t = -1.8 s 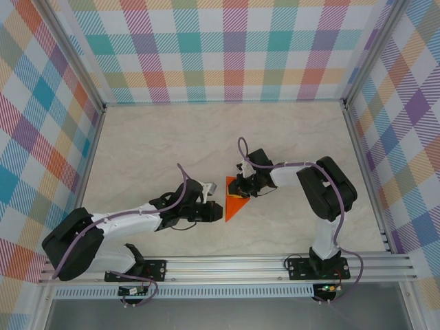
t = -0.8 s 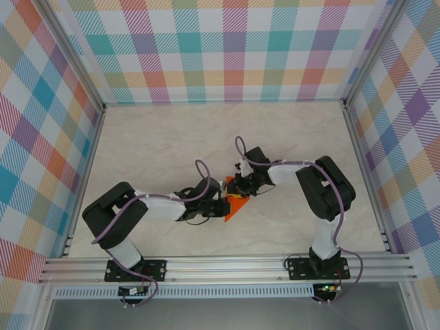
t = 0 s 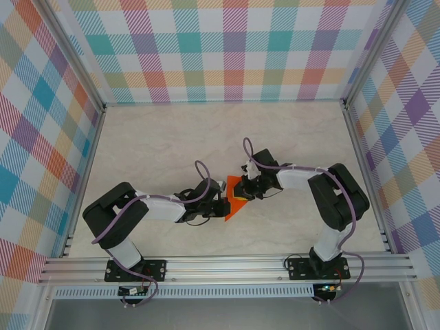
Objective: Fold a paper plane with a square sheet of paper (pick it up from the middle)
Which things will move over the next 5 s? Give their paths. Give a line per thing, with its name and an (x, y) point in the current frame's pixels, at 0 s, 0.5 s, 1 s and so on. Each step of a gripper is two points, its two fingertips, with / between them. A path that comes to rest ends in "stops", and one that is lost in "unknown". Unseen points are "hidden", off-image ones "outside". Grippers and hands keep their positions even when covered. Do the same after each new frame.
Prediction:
robot's left gripper: (229, 210)/(229, 210) (229, 210)/(229, 210) (229, 210)/(229, 210) (229, 209)/(229, 209) (229, 209)/(229, 209) (229, 209)/(229, 209) (229, 209)/(229, 209) (225, 209)/(225, 209) (230, 198)/(233, 197) (232, 205)/(234, 204) (226, 211)/(228, 210)
robot's right gripper: (233, 197)/(234, 197) (230, 200)/(231, 200) (231, 193)/(233, 193) (233, 186)/(235, 187) (237, 174)/(240, 175) (243, 165)/(246, 166) (232, 189)/(233, 189) (233, 192)/(233, 193) stops

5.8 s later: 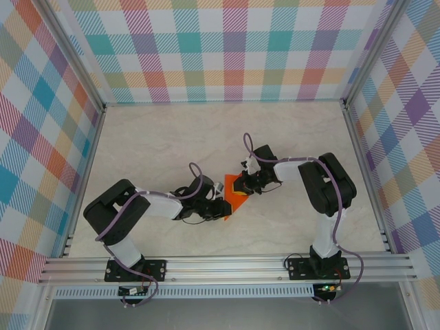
robot's left gripper: (230, 215)/(232, 214) (220, 221)/(223, 220) (211, 201)/(217, 200) (219, 199)/(227, 198) (220, 199)/(228, 198) (221, 199)/(226, 199) (220, 199)/(226, 199) (220, 199)/(226, 199) (220, 199)/(225, 198) (220, 199)/(225, 199) (205, 194)/(213, 193)
robot's right gripper: (232, 192)/(233, 193) (232, 192)/(233, 193) (237, 182)/(243, 184) (245, 190)/(254, 194) (244, 193)/(251, 197) (242, 193)/(248, 196) (239, 190)/(247, 195) (235, 186)/(243, 191) (233, 188)/(239, 192) (233, 188)/(236, 189) (238, 184)/(238, 185)

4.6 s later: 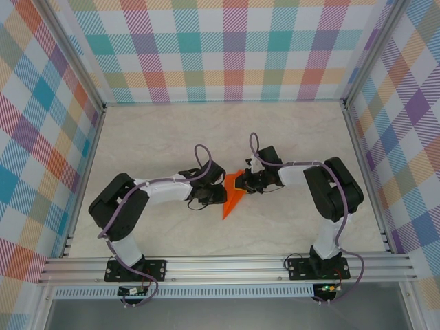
orange folded paper: (233, 190) (241, 184) (258, 187) (256, 194) (247, 196) (238, 198) (233, 199) stops
robot's left gripper: (219, 200)/(224, 199) (201, 195)/(209, 194) (185, 200)/(196, 197) (179, 197)/(189, 194) (176, 199)/(187, 195) (179, 204)/(191, 200) (200, 205)/(212, 202) (207, 205)/(219, 202) stops
robot's right gripper: (233, 188)/(235, 189) (241, 181)/(242, 181) (265, 179)/(265, 179) (253, 186)/(254, 185) (235, 196)/(242, 193) (223, 195)/(240, 191) (239, 197)/(249, 199) (241, 192)/(244, 193) (250, 199)/(252, 201) (246, 198)/(257, 201) (239, 206)/(251, 207)

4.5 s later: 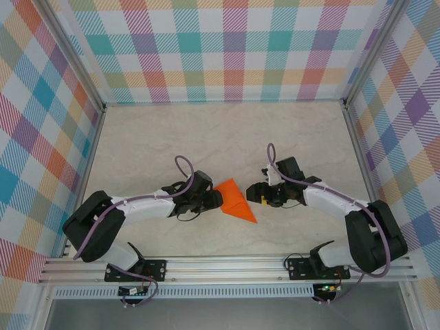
robot's left gripper: (209, 204)/(220, 201) (209, 204)/(220, 200) (209, 203)/(220, 200) (208, 202)/(220, 199) (209, 202)/(221, 198) (208, 203)/(221, 199) (208, 203)/(220, 200) (209, 202)/(221, 199) (210, 201)/(222, 197) (217, 201)/(228, 196) (224, 199)/(233, 194)
robot's right gripper: (245, 198)/(257, 201) (239, 206)/(251, 207) (241, 207)/(245, 208) (242, 207)/(243, 207) (244, 205)/(252, 209) (242, 204)/(244, 204) (237, 206)/(239, 206) (239, 207)/(242, 208) (242, 206)/(245, 206) stops

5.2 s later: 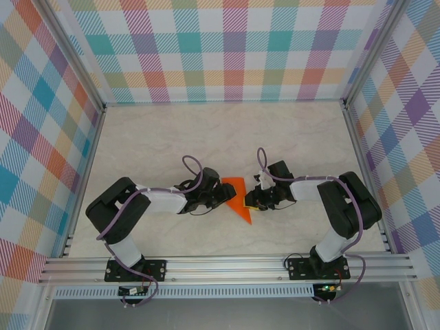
orange folded paper: (236, 197) (238, 197) (238, 197) (238, 196) (237, 196) (235, 196) (231, 197) (226, 198) (222, 199) (225, 198) (226, 197)
robot's left gripper: (226, 199)/(235, 194) (231, 197)/(232, 196) (233, 194)/(233, 194) (232, 194)/(232, 194) (233, 194)/(233, 194) (233, 193)/(233, 193) (230, 195)/(231, 194) (214, 191)/(224, 186) (187, 192)/(199, 185) (194, 194)/(206, 188) (201, 197)/(212, 191)
robot's right gripper: (244, 205)/(246, 206) (244, 202)/(248, 204) (245, 210)/(253, 207) (237, 214)/(244, 206) (235, 212)/(241, 203) (235, 210)/(240, 204) (237, 207)/(239, 205) (235, 206)/(235, 206) (225, 210)/(225, 210) (226, 207)/(226, 207) (230, 205)/(230, 205)

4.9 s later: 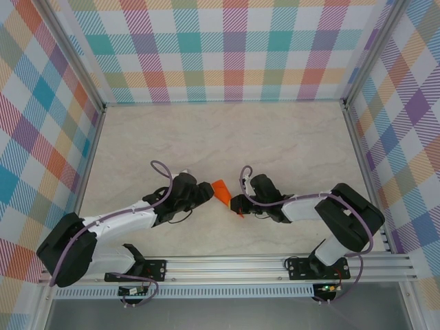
robot's left gripper: (200, 197)/(211, 190) (208, 198)/(218, 192) (218, 196)/(228, 191) (226, 195)/(235, 190) (227, 193)/(237, 189) (229, 194)/(239, 189) (231, 195)/(242, 190) stops
robot's right gripper: (229, 205)/(229, 205) (232, 206)/(232, 206) (231, 206)/(232, 206) (232, 205)/(233, 206) (236, 208)/(236, 208) (236, 208)/(236, 208) (236, 207)/(236, 208) (240, 213)/(242, 213) (241, 212)/(247, 215) stops

